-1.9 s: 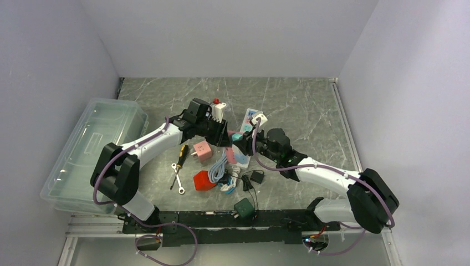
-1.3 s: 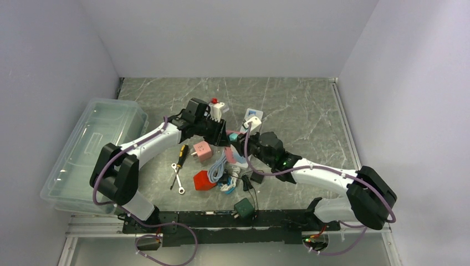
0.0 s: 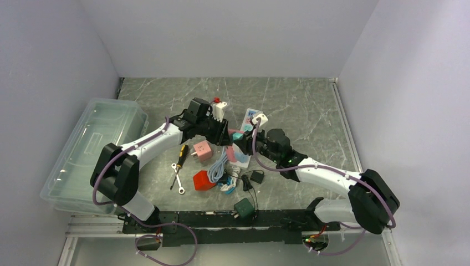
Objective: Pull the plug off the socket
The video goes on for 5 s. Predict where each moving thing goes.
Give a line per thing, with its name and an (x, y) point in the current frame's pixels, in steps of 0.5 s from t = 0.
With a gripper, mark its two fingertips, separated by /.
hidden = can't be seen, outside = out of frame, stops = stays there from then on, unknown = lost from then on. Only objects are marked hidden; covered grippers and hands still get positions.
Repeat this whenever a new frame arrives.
pink triangular socket: (234, 143) (234, 143) (233, 144) (233, 144) (234, 144) (234, 143) (234, 143) (225, 127) stops
teal plug: (238, 137) (236, 138) (235, 139) (235, 139) (236, 139) (239, 138) (241, 137) (262, 141) (264, 162) hidden (267, 168)
white plug: (237, 146) (237, 147) (236, 147) (236, 148) (237, 148) (237, 147) (236, 146) (225, 131) stops
light blue plug: (240, 155) (240, 156) (239, 157) (239, 157) (240, 157) (240, 155) (239, 154) (232, 139) stops
robot's left gripper: (227, 141)/(231, 143) (226, 143)/(230, 145) (228, 143)/(232, 145) (227, 142)/(231, 144) (228, 143)/(232, 145) (228, 141)/(232, 144) (226, 141)/(230, 143) (215, 129)/(219, 130) stops
robot's right gripper: (235, 140)/(240, 137) (233, 141)/(238, 138) (235, 143)/(240, 140) (235, 141)/(240, 138) (234, 143)/(240, 139) (238, 141)/(243, 137) (239, 140)/(245, 137) (260, 141)/(266, 140) (263, 166)/(268, 166) (259, 168)/(272, 168) (251, 147)/(267, 141)

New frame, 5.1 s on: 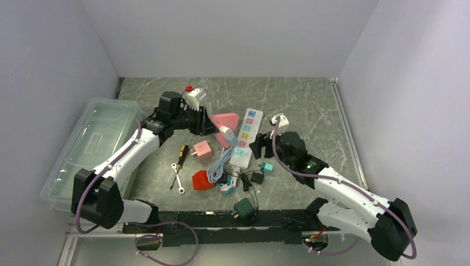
pink triangular socket: (225, 126) (228, 133) (231, 139) (232, 142) stops
white plug: (225, 131) (228, 136) (232, 141) (234, 143) stops
light blue plug: (232, 140) (234, 146) (236, 152) (237, 155) stops
robot's left gripper: (215, 128)/(219, 130) (218, 136)/(222, 137) (222, 140)/(226, 141) (225, 142)/(229, 143) stops
robot's right gripper: (250, 144)/(266, 138) (234, 146)/(245, 138) (229, 148)/(238, 141) (231, 149)/(235, 145) stops

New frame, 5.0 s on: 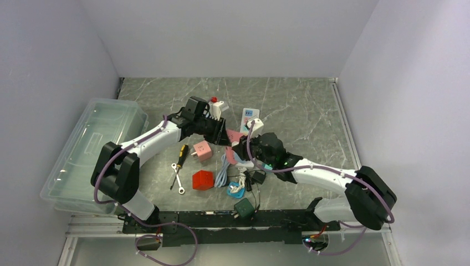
white plug: (236, 145) (236, 145) (237, 145) (238, 143) (243, 139) (267, 137) (270, 157) (273, 159) (273, 159) (273, 159) hidden
robot's right gripper: (233, 147)/(238, 144) (235, 145)/(240, 142) (233, 148)/(238, 145) (236, 146)/(242, 143) (241, 141)/(245, 138) (262, 136)/(268, 136) (269, 155)/(274, 156) (266, 156)/(275, 158) (268, 145)/(282, 146) (238, 152)/(249, 143) (232, 158)/(241, 150)

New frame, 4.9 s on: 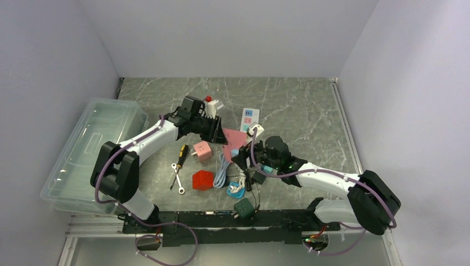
light blue plug: (236, 154) (236, 154) (237, 154) (237, 152) (235, 152) (238, 150) (239, 149) (240, 149) (241, 148) (236, 150) (243, 143)
robot's right gripper: (232, 158)/(242, 149) (233, 157)/(238, 153) (234, 157)/(238, 153) (234, 156)/(238, 152) (234, 155)/(239, 151) (237, 151)/(241, 148) (235, 154)/(240, 151) (236, 154)/(241, 150) (240, 150)/(244, 147) (236, 154)/(241, 150) (240, 146)/(246, 144)

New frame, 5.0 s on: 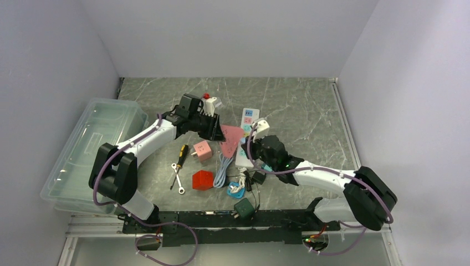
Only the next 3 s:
pink triangular socket: (230, 138) (216, 130) (199, 124) (194, 127) (189, 130) stops
light blue plug: (244, 142) hidden hidden hidden (278, 144) stops
robot's left gripper: (221, 138)/(225, 139) (208, 129)/(212, 129) (190, 126)/(194, 124) (185, 129)/(189, 126) (175, 136)/(190, 129) (168, 114)/(187, 114) (146, 118)/(169, 119)
robot's right gripper: (242, 145)/(247, 143) (261, 137)/(266, 136) (270, 144)/(276, 146) (267, 143)/(279, 147) (271, 137)/(288, 142) (281, 130)/(300, 135) (272, 125)/(295, 124)

